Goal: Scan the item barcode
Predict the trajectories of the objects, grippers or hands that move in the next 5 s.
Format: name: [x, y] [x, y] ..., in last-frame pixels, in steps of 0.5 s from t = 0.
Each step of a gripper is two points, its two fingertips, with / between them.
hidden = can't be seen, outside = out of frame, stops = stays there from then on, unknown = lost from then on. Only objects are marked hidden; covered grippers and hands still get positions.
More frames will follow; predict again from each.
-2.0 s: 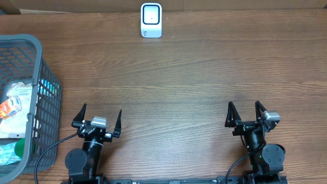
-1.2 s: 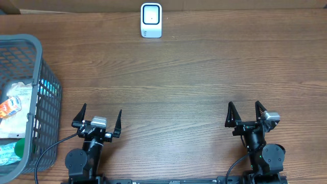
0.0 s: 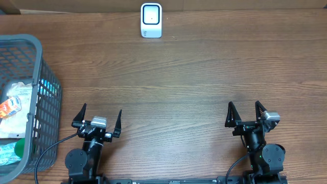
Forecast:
robot's left gripper: [88, 105]/[116, 110] [90, 104]/[118, 110] [85, 94]/[115, 101] [79, 71]/[110, 75] [47, 61]/[77, 50] outside/[5, 84] outside/[8, 115] [13, 161]/[23, 133] [18, 161]/[28, 134] [27, 155]/[33, 137] [29, 153]/[34, 140]

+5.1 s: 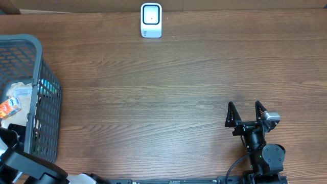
green-lidded jar: hidden [1, 102] [38, 83] [100, 52] [135, 75] [148, 91] [147, 88] [144, 90] stops
robot's left gripper: [28, 153]/[33, 140] [2, 134]/[6, 120] outside [82, 55]/[97, 50] [128, 70]/[141, 68] [141, 86]/[152, 84] [141, 84]/[152, 82] [129, 93]/[152, 88] [98, 57]/[125, 45] outside/[6, 54] outside/[13, 84]

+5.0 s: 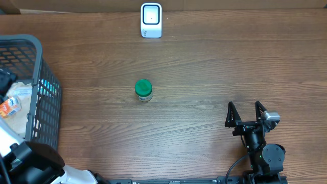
robot's left gripper: outside/[13, 84] [15, 122]/[32, 104] [16, 121]/[35, 106] [17, 120]/[37, 107] [13, 115]/[30, 105] [18, 110]/[25, 106] [23, 113]/[23, 113] [25, 110]/[25, 110] [19, 107]/[29, 101] [21, 128]/[45, 114] [22, 126]/[38, 115]

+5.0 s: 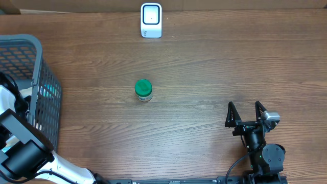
white plastic pouch: [22, 114] [22, 115] [22, 114] [22, 113] [22, 113] [22, 113] [22, 111] [22, 109] [21, 104] [21, 101] [23, 100]
robot's left gripper: [22, 126]/[38, 115] [26, 123]/[27, 123] [29, 122]/[30, 122] [22, 102]/[22, 102] [3, 120]/[30, 103] [6, 128]/[33, 114] [14, 123]/[39, 111] [21, 120]/[41, 109] [30, 111]/[34, 109] [34, 111]/[34, 110] [38, 117]/[39, 116]

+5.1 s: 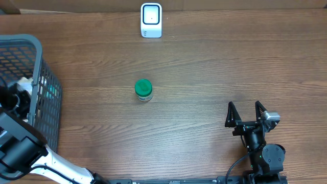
white plastic pouch: [23, 100] [34, 75] [57, 44] [111, 31] [173, 58] [176, 87] [177, 90] stops
robot's left gripper: [34, 114]/[35, 113] [15, 91]/[16, 91] [18, 60]/[19, 59] [124, 50]/[125, 50] [178, 74]/[178, 74] [177, 96]/[183, 92] [174, 98]/[195, 85] [160, 55]/[189, 48] [31, 72]/[57, 48] outside/[9, 73] [25, 112]/[34, 94]

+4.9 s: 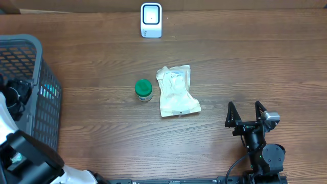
small teal tissue pack: [47, 90] [48, 92] [48, 93] [45, 96] [8, 70] [89, 113] [88, 119] [88, 119] [88, 119] [88, 119] hidden
robot's left gripper: [22, 112]/[32, 92] [35, 106]/[43, 91] [47, 96]/[47, 95] [42, 99]/[42, 99] outside [85, 62]/[85, 62] [92, 70]/[112, 63] [90, 107]/[109, 94] [89, 121]/[100, 109] [83, 124]/[95, 108] [92, 119]/[93, 119]

